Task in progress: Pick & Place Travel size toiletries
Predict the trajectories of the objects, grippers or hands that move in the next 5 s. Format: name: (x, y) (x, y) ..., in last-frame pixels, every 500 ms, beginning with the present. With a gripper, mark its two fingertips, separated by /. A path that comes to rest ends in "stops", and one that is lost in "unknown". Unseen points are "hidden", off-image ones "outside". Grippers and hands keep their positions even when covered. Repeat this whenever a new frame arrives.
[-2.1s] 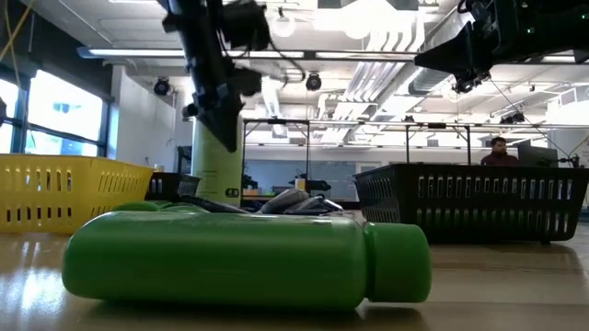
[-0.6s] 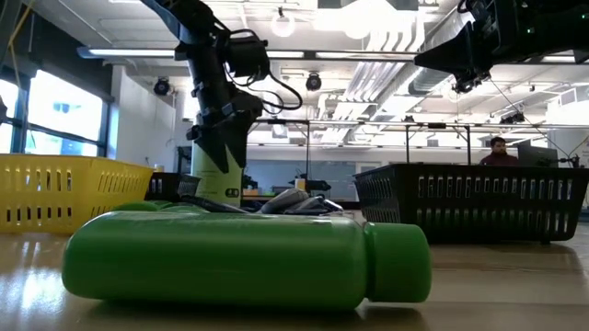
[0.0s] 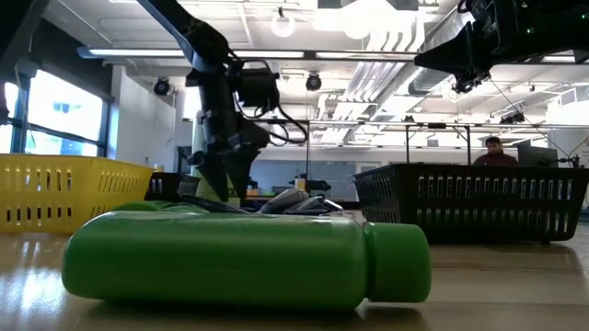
dark razor: (245, 208) (245, 208) (245, 208) (243, 208) (243, 207) (241, 181) (218, 135) (175, 99) (98, 115) (54, 138) (48, 144)
robot's left gripper: (224, 202)/(241, 199) (223, 216)/(240, 216) (223, 217)/(237, 217) (225, 218)/(231, 218) (232, 216)/(233, 216) (234, 191)/(236, 190) (215, 136)/(216, 135) (179, 103)/(178, 101) (81, 114)/(78, 111) (30, 157)/(26, 156) (36, 156)/(30, 154)

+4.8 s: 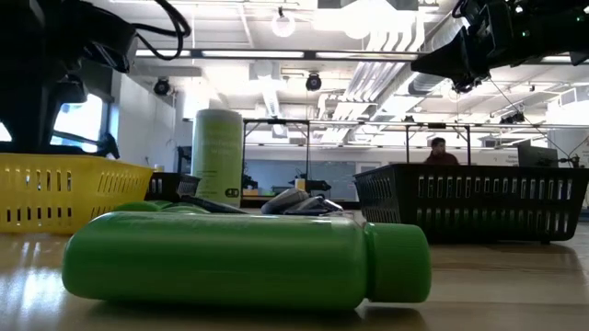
robot's left gripper: (35, 156)/(30, 154) (35, 156)/(29, 153) (50, 142)/(49, 142) (168, 102)/(168, 102) (261, 97)/(261, 97) (288, 142)/(288, 142) (317, 169)/(317, 169) (328, 167)/(328, 167) (328, 190)/(328, 190) (324, 191)/(332, 189) (321, 198)/(329, 197)

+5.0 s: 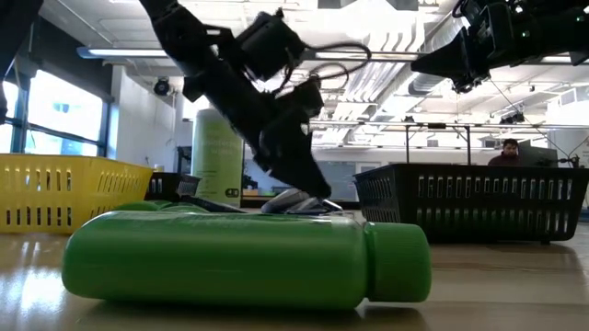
small clear plastic item: (338, 217) (338, 217) (338, 217) (339, 217) (340, 217) (323, 203) (302, 186) (282, 169) (202, 142) (104, 146) (84, 148)
robot's left gripper: (321, 198)/(329, 197) (323, 217)/(330, 219) (326, 223)/(334, 226) (327, 225)/(332, 227) (328, 226)/(330, 227) (328, 227)/(330, 227) (312, 214)/(314, 214) (271, 170)/(272, 168) (189, 139)/(187, 135) (92, 144)/(89, 140) (69, 143)/(66, 140)

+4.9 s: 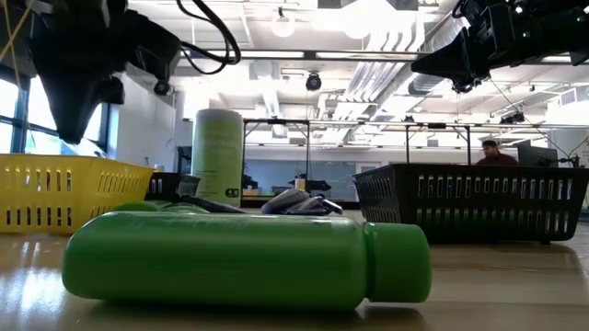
robot's left gripper: (69, 142)/(66, 139) (70, 145)/(64, 138) (98, 139)/(93, 133) (137, 131)/(136, 131) (172, 125)/(172, 124) (206, 128)/(205, 127) (212, 134)/(211, 128) (211, 136)/(206, 125) (241, 120)/(239, 107) (247, 119)/(242, 109) (249, 130)/(256, 123)

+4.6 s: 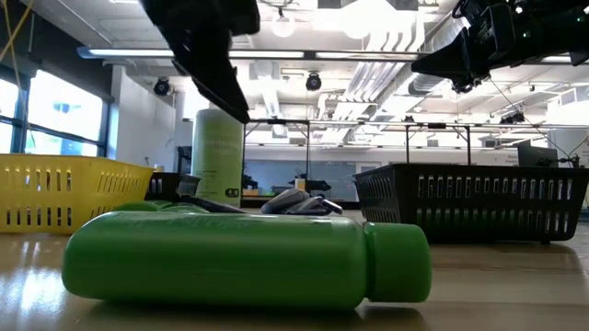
robot's left gripper: (248, 122)/(248, 113) (249, 131)/(256, 124) (250, 130)/(254, 124) (248, 131)/(258, 122) (248, 132)/(259, 122) (256, 126)/(268, 114) (242, 161)/(252, 159) (237, 171)/(246, 170) (230, 178)/(240, 178) (220, 219)/(228, 225) (216, 223)/(223, 231)

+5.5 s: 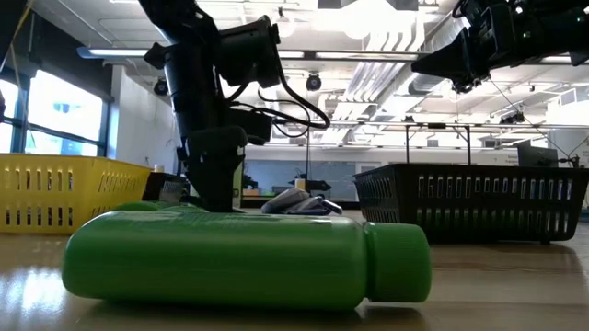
black toiletry tube: (213, 206) (213, 206) (213, 206) (213, 206) (213, 206) (213, 206) (213, 206) (215, 206) (221, 203) (244, 190) (255, 176)
robot's left gripper: (216, 224)/(223, 231) (215, 224)/(222, 232) (216, 225)/(223, 232) (217, 226)/(223, 231) (218, 227)/(223, 230) (219, 227)/(222, 230) (219, 227)/(222, 230) (227, 221)/(231, 224) (229, 220)/(232, 222) (258, 198)/(261, 198) (264, 183)/(266, 184)

